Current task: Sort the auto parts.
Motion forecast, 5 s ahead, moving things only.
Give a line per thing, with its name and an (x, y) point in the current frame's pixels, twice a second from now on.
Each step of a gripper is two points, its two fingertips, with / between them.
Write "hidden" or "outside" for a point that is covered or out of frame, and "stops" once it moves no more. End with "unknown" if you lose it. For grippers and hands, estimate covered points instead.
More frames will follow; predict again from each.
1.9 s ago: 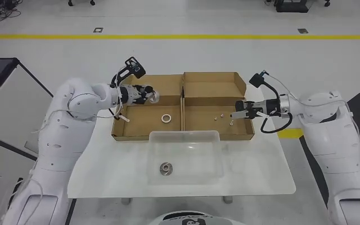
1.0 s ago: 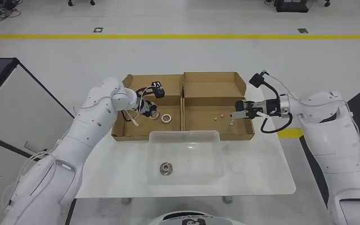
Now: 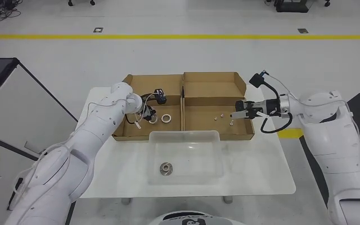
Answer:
robot's left gripper: (151, 114)/(153, 117) (147, 94)/(158, 116) (153, 82)/(164, 110) (158, 93)/(169, 123) (173, 112)/(181, 145) (175, 131)/(178, 167) (175, 138)/(175, 174) (172, 145)/(169, 181) (170, 141)/(170, 176) (164, 140)/(164, 174) (165, 150)/(165, 174)

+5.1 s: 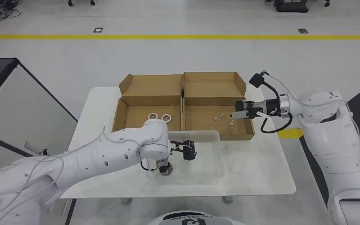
round metal flange: (166, 169) (166, 169) (166, 169) (166, 169) (173, 166) stops
robot's left gripper: (165, 151)/(165, 176) (167, 160)/(167, 178) (167, 161)/(167, 178) (167, 164)/(167, 173) (174, 164)/(174, 166) (176, 153)/(176, 175) (174, 157)/(174, 173) (174, 156)/(173, 173) (175, 157)/(173, 173) stops

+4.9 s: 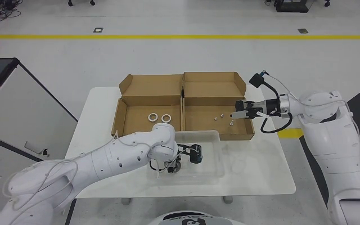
round metal flange: (174, 166) (176, 164) (178, 163) (182, 153) (184, 141) (174, 123) (162, 104) (125, 83) (83, 78) (121, 86) (113, 85)
robot's left gripper: (174, 158)/(173, 172) (175, 163)/(174, 165) (177, 160)/(177, 163) (185, 151)/(185, 154) (185, 140)/(185, 143) (181, 134)/(180, 138) (174, 108)/(173, 111) (125, 74)/(120, 78) (66, 70)/(58, 75) (133, 85)/(130, 89) (112, 80)/(107, 85)

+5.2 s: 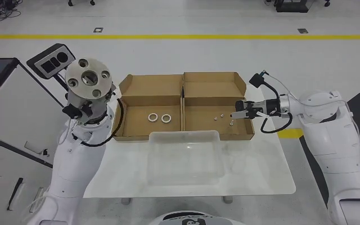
round metal flange: (89, 79) (88, 79) (86, 79) (94, 78) (118, 74) (144, 74) (153, 87) (149, 96) (145, 104) (141, 111) (138, 116)
robot's left gripper: (92, 75)/(86, 80) (148, 92)/(145, 97) (92, 76)/(86, 81) (89, 76)/(83, 81) (123, 75)/(119, 78) (145, 72)/(145, 74) (152, 85)/(153, 87) (146, 93)/(148, 95) (148, 104)/(149, 106) (140, 110)/(141, 112) (137, 114)/(137, 116)

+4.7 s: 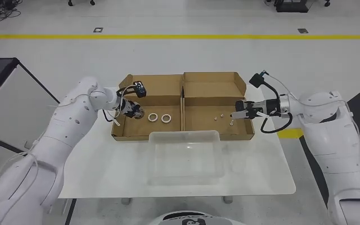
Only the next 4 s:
round metal flange: (138, 113) (138, 118) (138, 121) stops
robot's left gripper: (138, 111)/(138, 113) (137, 116)/(138, 117) (137, 118)/(138, 120) (136, 118)/(139, 123) (133, 100)/(144, 120) (144, 84)/(153, 107) (137, 91)/(144, 122) (134, 94)/(142, 127) (134, 94)/(142, 127)

